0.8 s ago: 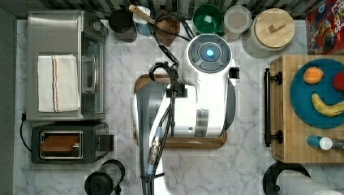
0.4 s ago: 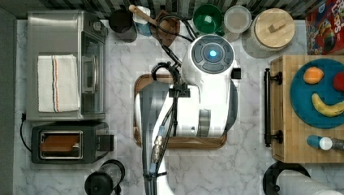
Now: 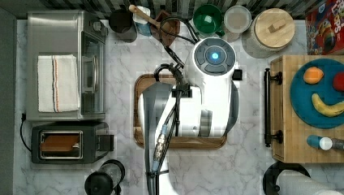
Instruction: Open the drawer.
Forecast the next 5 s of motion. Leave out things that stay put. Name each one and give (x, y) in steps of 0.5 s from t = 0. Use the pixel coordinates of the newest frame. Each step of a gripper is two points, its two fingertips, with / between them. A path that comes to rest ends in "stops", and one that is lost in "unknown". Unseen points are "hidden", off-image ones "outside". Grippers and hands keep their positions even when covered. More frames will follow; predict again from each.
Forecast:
gripper: (203, 96)/(183, 77) (217, 96)/(192, 84) (232, 95)/(206, 90) (253, 93)/(227, 92) (271, 92)/(245, 91) (283, 84)/(257, 83) (278, 87)/(253, 87) (278, 88)/(254, 87) (280, 91)/(256, 91) (277, 94)/(254, 94) (272, 106)/(249, 105)

